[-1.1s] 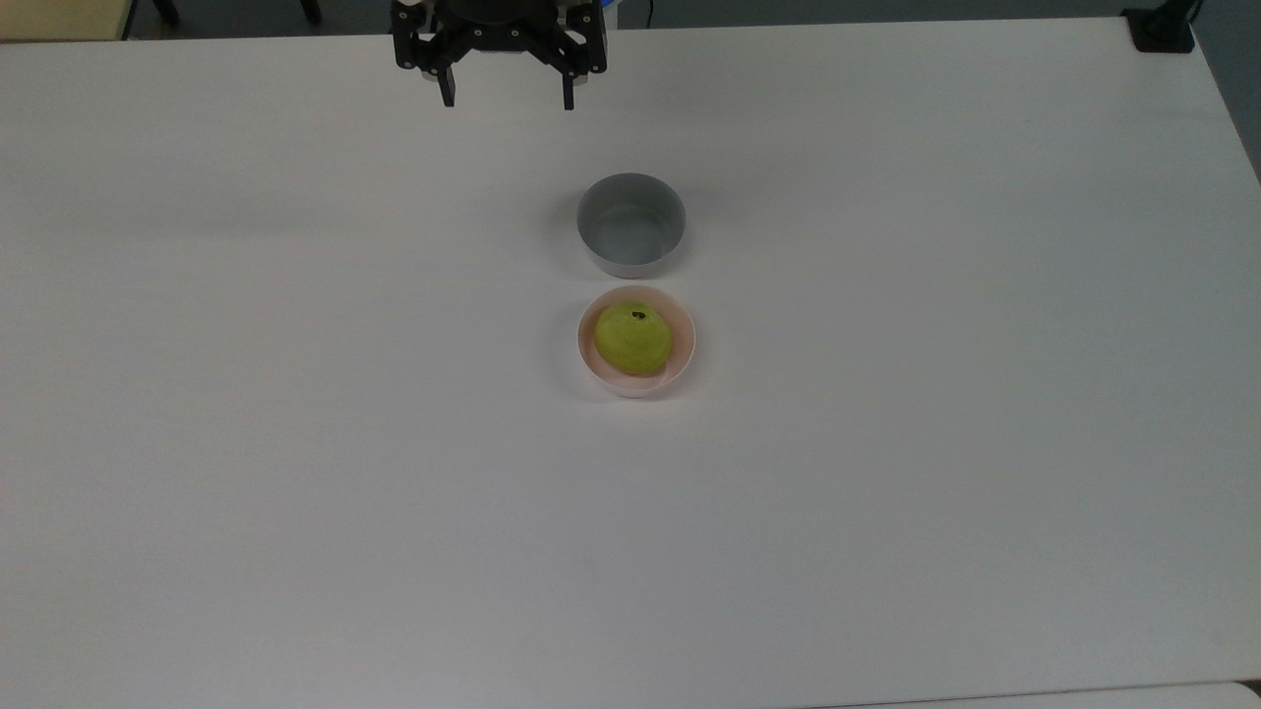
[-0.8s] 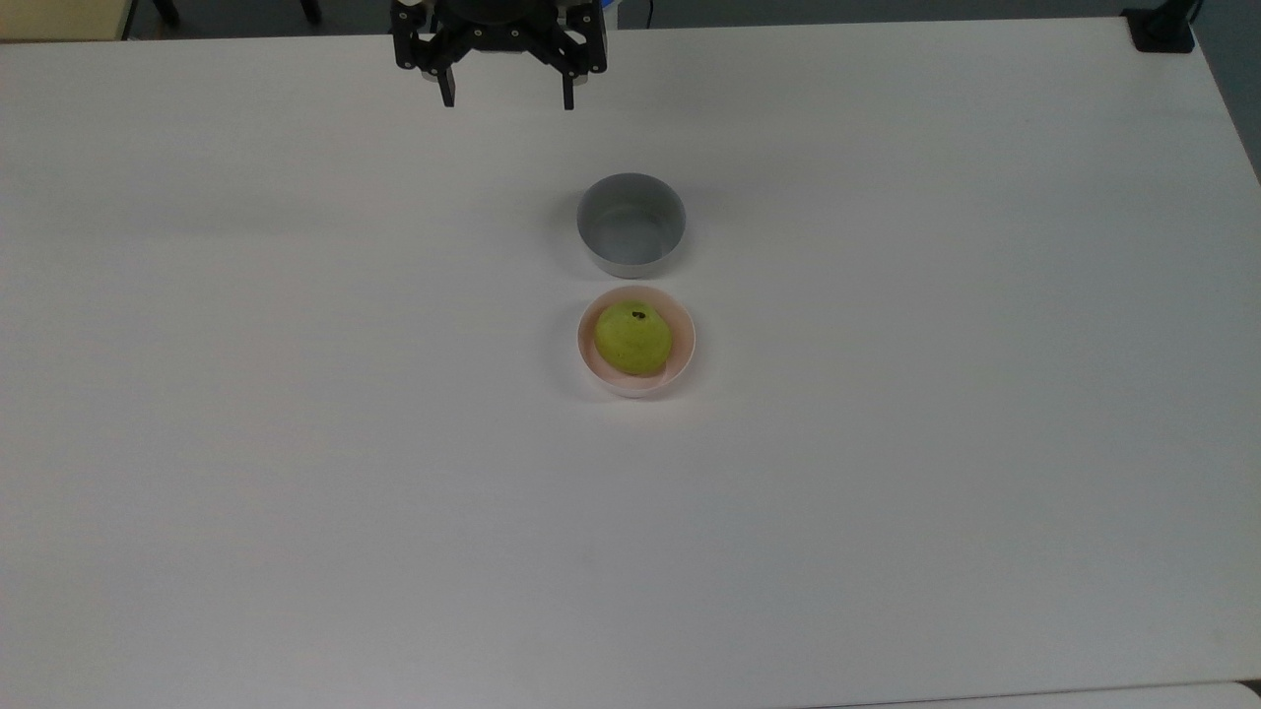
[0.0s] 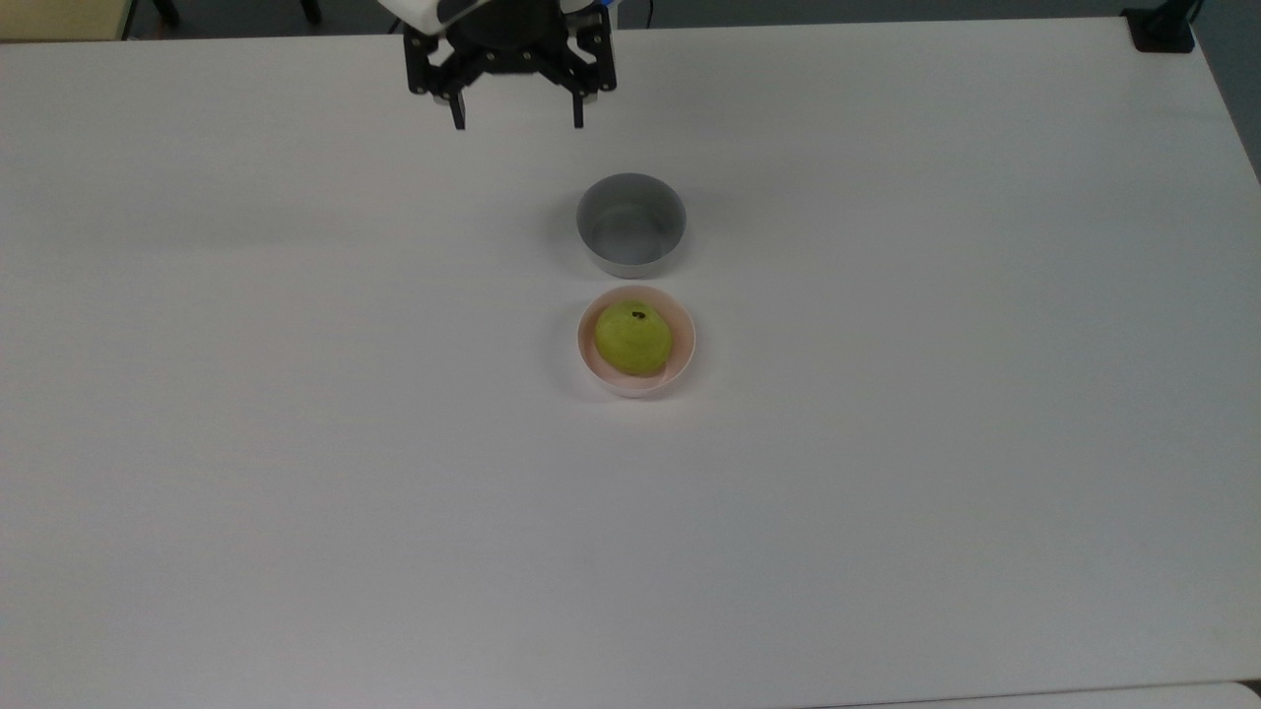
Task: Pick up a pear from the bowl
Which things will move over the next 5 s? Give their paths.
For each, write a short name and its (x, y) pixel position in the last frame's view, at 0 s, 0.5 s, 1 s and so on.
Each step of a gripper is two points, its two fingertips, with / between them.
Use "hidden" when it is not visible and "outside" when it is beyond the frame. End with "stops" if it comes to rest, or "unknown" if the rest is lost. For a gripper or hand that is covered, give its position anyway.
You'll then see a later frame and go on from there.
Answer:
green pear: (633, 339) (633, 339) (633, 339) (632, 339) (629, 341) (632, 342) (619, 311) (527, 289) (438, 316) (426, 349) (424, 368)
gripper: (469, 127)/(575, 124) (532, 211)/(630, 202) (573, 279)/(663, 266) (587, 320)/(670, 307) (589, 328)/(660, 316) (601, 334)/(663, 323) (591, 291)/(658, 283) (489, 279)/(560, 278) (396, 291)/(466, 294) (393, 341)/(459, 344) (378, 346)/(465, 351)

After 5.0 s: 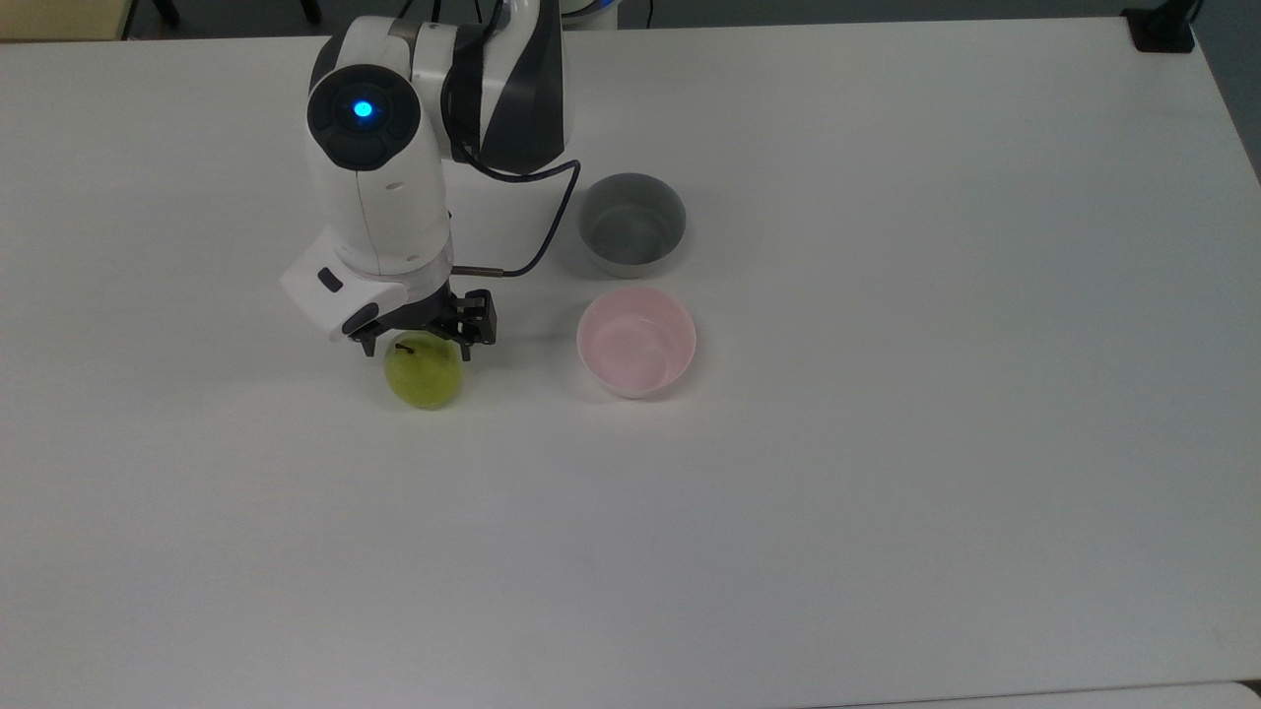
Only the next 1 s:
gripper: (380, 347)/(465, 351) (382, 279)/(479, 290) (459, 102)/(565, 116)

